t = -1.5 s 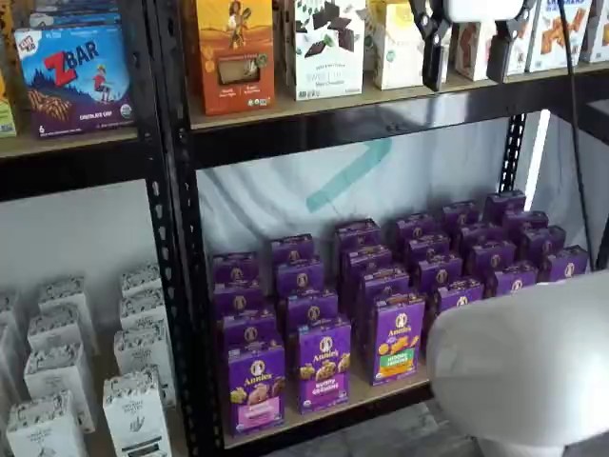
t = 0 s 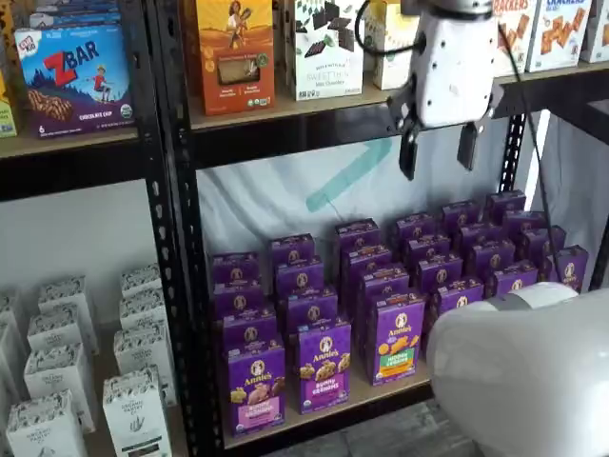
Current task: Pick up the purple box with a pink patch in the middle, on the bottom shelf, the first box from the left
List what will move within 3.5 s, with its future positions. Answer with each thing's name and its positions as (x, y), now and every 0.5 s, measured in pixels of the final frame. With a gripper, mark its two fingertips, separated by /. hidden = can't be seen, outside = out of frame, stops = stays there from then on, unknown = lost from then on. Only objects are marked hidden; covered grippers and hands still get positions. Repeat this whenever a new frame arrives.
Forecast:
white gripper with black fingers: (408, 179)/(467, 169) (393, 246)/(447, 236) (376, 305)/(427, 296) (358, 349)/(407, 340) (330, 371)/(380, 361) (304, 376)/(352, 366) (293, 378)/(339, 368) (276, 379)/(321, 368)

